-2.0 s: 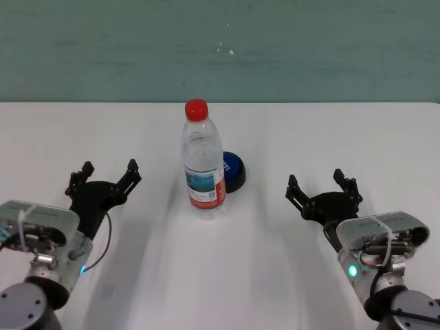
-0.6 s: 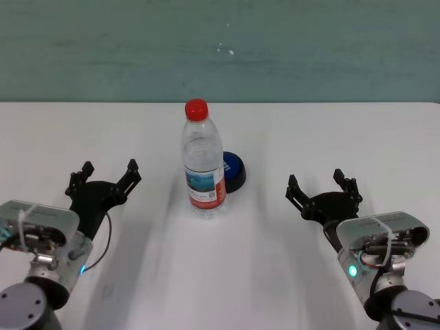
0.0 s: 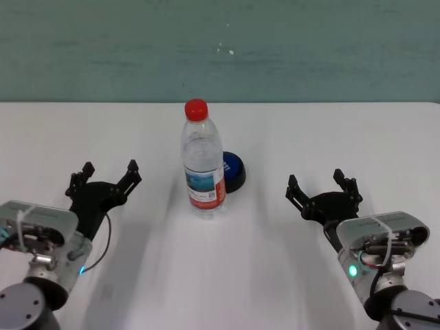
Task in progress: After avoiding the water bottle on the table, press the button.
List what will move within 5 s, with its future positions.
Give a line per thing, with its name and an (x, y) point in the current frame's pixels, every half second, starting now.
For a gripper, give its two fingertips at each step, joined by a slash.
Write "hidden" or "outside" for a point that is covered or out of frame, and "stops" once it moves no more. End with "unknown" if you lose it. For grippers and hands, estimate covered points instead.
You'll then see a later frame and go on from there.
robot's left gripper: (79, 157)/(123, 163) (78, 161)/(122, 168) (74, 165)/(119, 173) (75, 170)/(121, 181) (85, 177)/(130, 191) (98, 178)/(143, 194) (110, 176)/(155, 192) (115, 175)/(160, 191) (120, 176)/(165, 193) (125, 178)/(170, 195) (130, 180)/(173, 197)

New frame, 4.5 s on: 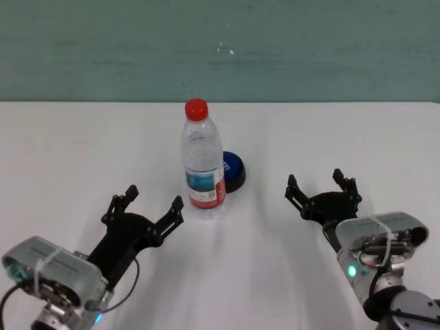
robot's left gripper: (126, 178)/(170, 195) (130, 180)/(174, 197) (135, 179)/(178, 197) (140, 178)/(184, 196) (143, 176)/(186, 194) (143, 177)/(186, 194) (139, 177)/(182, 193) (124, 175)/(168, 189) (114, 174)/(158, 187) (108, 170)/(152, 183) (101, 163)/(146, 174)

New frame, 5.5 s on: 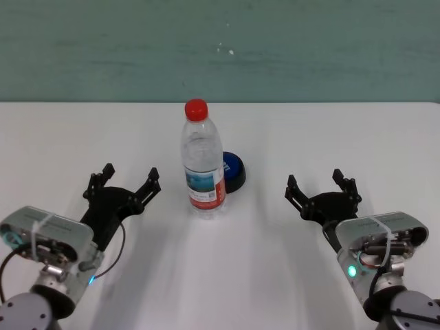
robot's left gripper: (101, 156)/(145, 168) (104, 150)/(147, 162) (106, 144)/(148, 156) (107, 137)/(150, 150) (111, 132)/(153, 145) (116, 128)/(157, 142) (119, 124)/(160, 138) (120, 120)/(160, 135) stops

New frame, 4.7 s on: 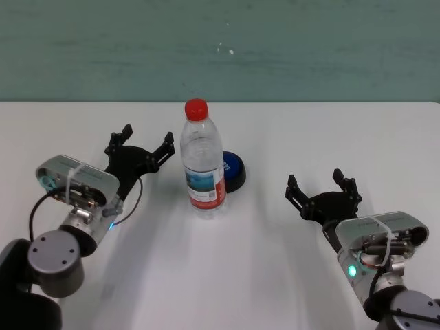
robot's left gripper: (121, 118)/(161, 132) (117, 119)/(157, 132) (108, 119)/(148, 132) (92, 124)/(133, 135) (76, 133)/(119, 143) (62, 146)/(106, 154) (60, 163)/(104, 171) (75, 172)/(119, 183) (92, 175)/(136, 188) (98, 175)/(143, 190) (99, 175)/(143, 189)

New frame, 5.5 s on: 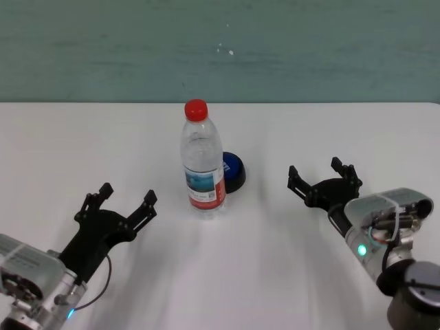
robot's right gripper: (288, 161)/(328, 153) (288, 149)/(327, 139) (278, 137)/(316, 127) (266, 127)/(303, 115) (254, 124)/(289, 111) (242, 127)/(275, 114) (233, 130)/(265, 117) (228, 135)/(260, 122) (227, 141)/(259, 129) (229, 143)/(260, 131) (233, 133)/(266, 121)

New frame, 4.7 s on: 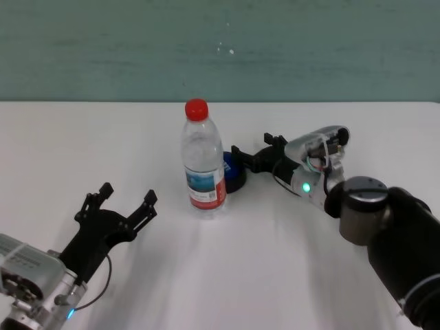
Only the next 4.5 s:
robot's right gripper: (230, 140)/(262, 128) (235, 129)/(268, 116) (237, 126)/(270, 113) (238, 126)/(272, 112) (239, 126)/(273, 113) (241, 129)/(275, 117) (247, 132)/(283, 119) (255, 134)/(291, 122) (261, 140)/(298, 127) (260, 149)/(298, 136)

